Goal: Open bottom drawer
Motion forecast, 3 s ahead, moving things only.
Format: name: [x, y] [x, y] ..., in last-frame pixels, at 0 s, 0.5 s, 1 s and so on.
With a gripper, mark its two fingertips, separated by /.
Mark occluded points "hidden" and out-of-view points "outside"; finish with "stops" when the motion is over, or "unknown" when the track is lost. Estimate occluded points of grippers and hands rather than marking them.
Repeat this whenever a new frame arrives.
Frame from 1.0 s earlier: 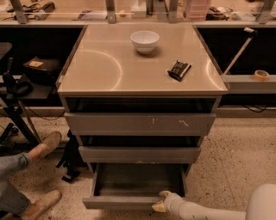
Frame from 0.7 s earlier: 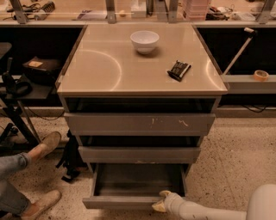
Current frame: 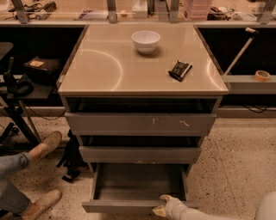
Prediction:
gray wooden drawer: [140, 187] [138, 190] [138, 192] [139, 194] stops
robot gripper: [160, 198]/[153, 210] [159, 202]/[152, 214] [160, 205]/[151, 217] [161, 208]/[152, 218] [162, 210]/[153, 218] [162, 209]/[153, 218] [164, 207]/[153, 218]

